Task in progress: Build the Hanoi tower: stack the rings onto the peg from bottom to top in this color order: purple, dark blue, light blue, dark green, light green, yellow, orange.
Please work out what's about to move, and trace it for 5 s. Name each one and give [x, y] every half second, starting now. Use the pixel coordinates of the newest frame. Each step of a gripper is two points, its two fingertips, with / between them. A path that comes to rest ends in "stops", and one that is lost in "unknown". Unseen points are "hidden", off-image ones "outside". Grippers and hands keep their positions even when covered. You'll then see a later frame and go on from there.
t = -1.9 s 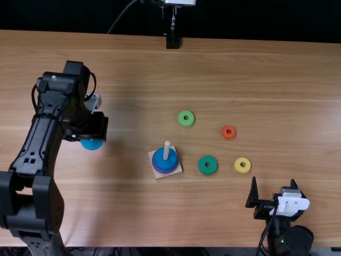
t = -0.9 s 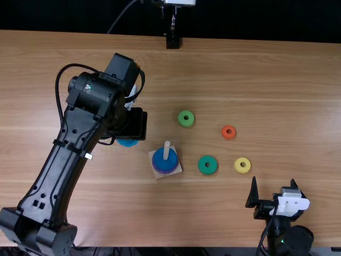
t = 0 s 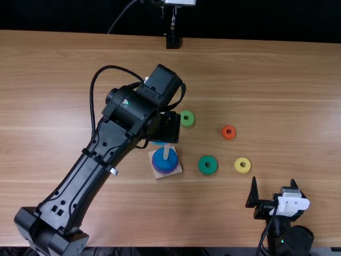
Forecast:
light blue ring: [159, 134] [165, 136] [163, 140] [166, 142] [167, 148] [166, 157] stops
robot's left gripper: [148, 130]/[174, 131] [154, 132]/[179, 134] [153, 137]/[177, 140] [155, 140]/[180, 144] [156, 145]/[185, 149] [155, 143]/[189, 146] [130, 114]/[165, 114] [84, 88]/[120, 89] [67, 107]/[103, 111] [54, 149]/[92, 154] [53, 171]/[90, 174]

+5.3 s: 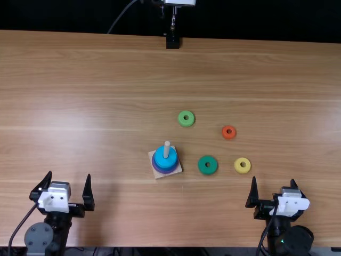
robot's left gripper: [53, 172]/[89, 175] [52, 173]/[89, 176] [55, 180]/[91, 183] stops
robot's right gripper: [254, 177]/[291, 179] [254, 177]/[291, 179] [254, 177]/[291, 179] [254, 177]/[291, 179] [254, 177]/[290, 179] [262, 176]/[300, 179] [258, 146]/[300, 143] [211, 148]/[246, 134] [198, 146]/[231, 141] [195, 155]/[226, 151] [190, 163]/[220, 160]

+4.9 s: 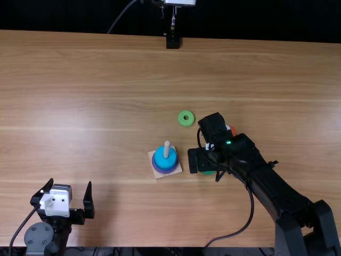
robot's right gripper: [192, 162]/[222, 158] [188, 167]/[218, 164] [191, 165]/[221, 163] [198, 164]/[218, 163] [204, 160]/[223, 158] [208, 136]/[229, 131] [198, 142]/[220, 135] [169, 147]/[190, 136] [160, 145]/[181, 134] [155, 145]/[175, 135] [154, 145]/[174, 135]

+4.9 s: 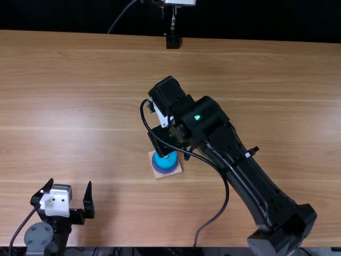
robot's right gripper: [154, 144]/[174, 134] [154, 146]/[174, 136] [147, 151]/[174, 136] [141, 132]/[172, 117] [161, 121]/[192, 111] [165, 114]/[194, 107] [168, 117]/[196, 110] [168, 117]/[196, 111] [170, 118]/[197, 113] [176, 118]/[191, 114] [180, 121]/[196, 117]

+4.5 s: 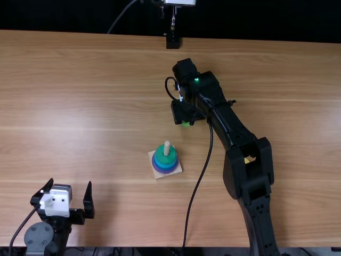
light green ring: [186, 118] [184, 123] [183, 127] [180, 132] hidden hidden hidden hidden [167, 146] [167, 149] [166, 151]
robot's right gripper: [176, 118]/[191, 114] [179, 122]/[196, 118] [183, 116]/[201, 110] [167, 133]/[185, 124] [160, 139]/[177, 128] [158, 141]/[175, 129] [155, 146]/[172, 134] [155, 149]/[172, 138] [154, 149]/[171, 137] [157, 146]/[174, 135] [157, 146]/[174, 135]

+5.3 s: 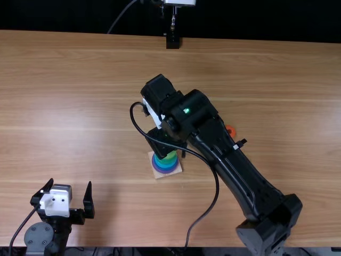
robot's right gripper: [155, 148]/[175, 134] [149, 145]/[175, 127] [180, 107]/[212, 100] [223, 133]/[256, 136] [233, 149]/[264, 155] [230, 165]/[261, 164] [228, 168]/[258, 166] [227, 165]/[257, 163] [233, 163]/[251, 162] [234, 164]/[249, 162] [218, 145]/[234, 140]

